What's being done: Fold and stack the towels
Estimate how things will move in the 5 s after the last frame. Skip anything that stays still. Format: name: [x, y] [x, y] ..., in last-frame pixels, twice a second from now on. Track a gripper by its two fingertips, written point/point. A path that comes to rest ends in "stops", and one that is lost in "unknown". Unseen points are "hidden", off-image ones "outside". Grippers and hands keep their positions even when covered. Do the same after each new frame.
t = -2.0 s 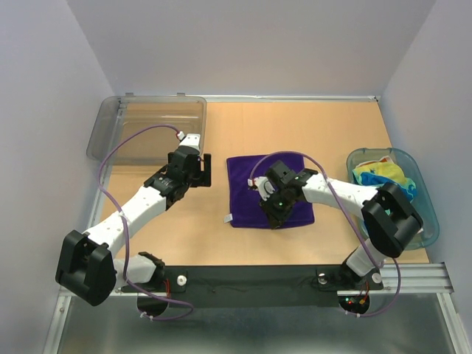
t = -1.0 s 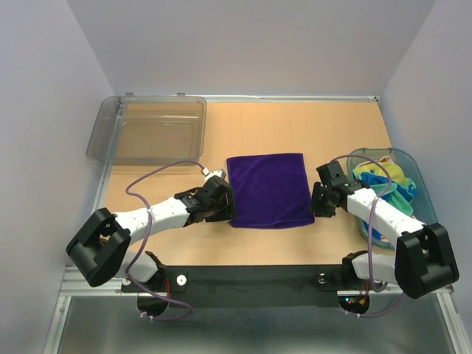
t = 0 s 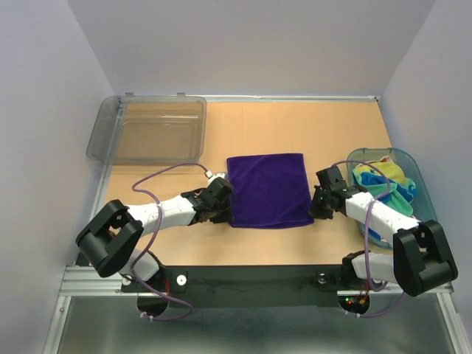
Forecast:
purple towel: [269, 191] [269, 192] [270, 197] [271, 199] [271, 199] [273, 201] [269, 204] [269, 204] [272, 202] [277, 198] [277, 198]
robot's left gripper: [229, 219]/[233, 218] [228, 220]/[230, 220] [227, 222]/[228, 222] [219, 223]/[232, 222] [229, 212]/[244, 211] [232, 228]/[239, 228] [225, 231]/[238, 230] [220, 177]/[239, 178] [234, 172]/[242, 173] [222, 168]/[230, 167] [208, 139]/[231, 141]
robot's right gripper: [309, 215]/[309, 215] [311, 216]/[311, 216] [313, 225]/[313, 225] [314, 228]/[319, 231] [308, 216]/[313, 218] [304, 232]/[308, 234] [312, 223]/[318, 227] [305, 182]/[313, 183] [295, 169]/[300, 170] [305, 167]/[311, 168] [301, 155]/[315, 153]

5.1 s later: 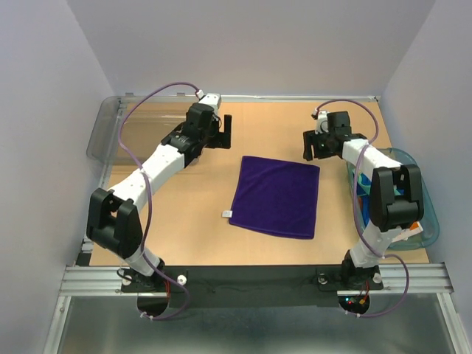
purple towel: [277, 198] [277, 198] [277, 198] [277, 198] [277, 197] [277, 197] [277, 197] [277, 195] [278, 188] [274, 177] [271, 173]
robot's left gripper: [206, 136]/[229, 139] [203, 145]/[226, 151] [208, 146]/[229, 155] [221, 138]/[238, 151] [235, 143]/[247, 155] [243, 151]/[251, 160] [244, 152]/[251, 161] [247, 155]/[250, 159] [247, 156]/[247, 156] [239, 143]/[239, 143] [235, 141]/[235, 141]
robot's right gripper: [303, 157]/[316, 154] [308, 165]/[317, 162] [310, 168]/[318, 165] [313, 169]/[317, 169] [314, 169]/[314, 169] [314, 169]/[314, 169] [314, 169]/[314, 169] [314, 168]/[314, 168] [312, 158]/[312, 158] [308, 146]/[308, 146] [309, 138]/[309, 138]

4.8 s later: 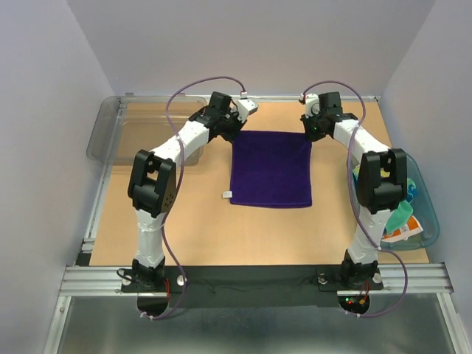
purple towel: [271, 170] [271, 177] [271, 187] stops
robot's left gripper: [237, 135]/[237, 135] [233, 152]/[233, 152] [234, 174]/[234, 174] [232, 180]/[232, 180] [228, 185]/[240, 191] [230, 165]/[249, 171] [237, 179]/[249, 182] [230, 197]/[241, 198] [226, 200]/[238, 200] [243, 193]/[245, 193] [230, 200]/[230, 199]
robot's right gripper: [308, 138]/[308, 138] [308, 155]/[308, 155] [309, 171]/[309, 171] [308, 176]/[308, 176] [304, 185]/[310, 184] [300, 173]/[309, 172] [297, 181]/[305, 182] [299, 196]/[305, 197] [299, 202]/[306, 204] [298, 190]/[304, 193] [305, 191]/[311, 194]

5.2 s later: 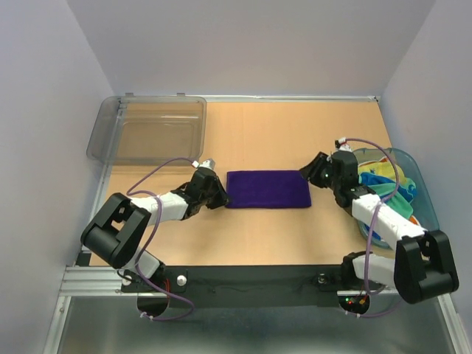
robot's left gripper: [230, 200]/[231, 199] [226, 201]/[231, 199] [187, 167]/[208, 160] [157, 174]/[178, 165] [155, 173]/[176, 164] [173, 178]/[192, 170] [206, 188]/[222, 178] [220, 193]/[234, 183] [226, 193]/[238, 183] [233, 191]/[235, 189] [232, 190]/[232, 190]
robot's right gripper: [300, 170]/[306, 173] [296, 176]/[302, 178] [260, 172]/[278, 167] [220, 203]/[233, 193] [223, 199]/[231, 194] [234, 199]/[234, 199] [230, 198]/[230, 198] [231, 199]/[231, 199] [230, 195]/[230, 195] [230, 197]/[230, 197] [226, 199]/[247, 190]

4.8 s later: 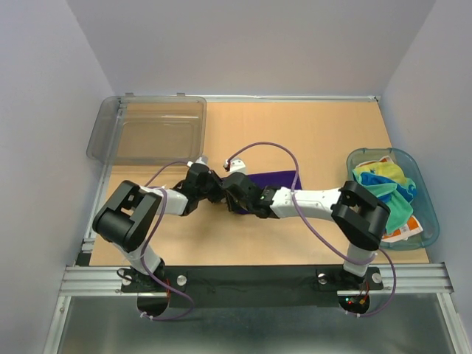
purple towel: [262, 192] [257, 179] [220, 140] [200, 128] [183, 127] [175, 133] [167, 137] [162, 138] [157, 139] stops
robot's left gripper: [233, 191]/[234, 190] [230, 167]/[231, 167] [199, 116]/[200, 116] [177, 118]/[178, 118] [157, 119]/[158, 119] [153, 125]/[154, 125] [148, 124]/[149, 124] [139, 130]/[140, 130] [128, 126]/[137, 128] [124, 120]/[138, 121] [175, 116]/[175, 116]
robot's right gripper: [228, 200]/[235, 197] [245, 192]/[268, 183] [270, 197]/[293, 189] [267, 202]/[289, 192] [261, 203]/[282, 191] [258, 203]/[277, 189] [256, 204]/[275, 190] [256, 205]/[275, 191] [255, 204]/[274, 190] [268, 185]/[290, 176] [291, 160]/[317, 158]

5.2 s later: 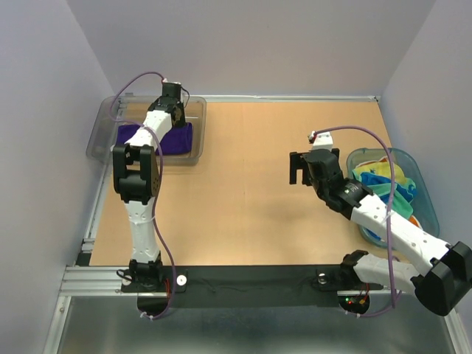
yellow, teal and blue towel: [384, 191] [384, 191] [384, 191] [384, 191] [384, 181] [372, 129] [307, 106] [261, 191] [275, 187] [288, 184] [290, 201]
robot's left gripper: [179, 125]/[179, 125] [189, 133]/[189, 133] [181, 117]/[186, 116] [155, 131]/[173, 129] [166, 152]/[184, 151] [167, 152]/[185, 151] [166, 151]/[185, 151] [171, 152]/[189, 152] [171, 152]/[189, 152] [175, 155]/[193, 155] [181, 158]/[198, 159]
robot's right gripper: [294, 168]/[319, 166] [295, 172]/[320, 170] [311, 160]/[338, 160] [361, 160]/[384, 169] [380, 177]/[380, 177] [402, 81]/[402, 81] [294, 82]/[294, 82] [278, 198]/[278, 198] [284, 103]/[284, 103] [306, 175]/[306, 175] [284, 207]/[298, 204]

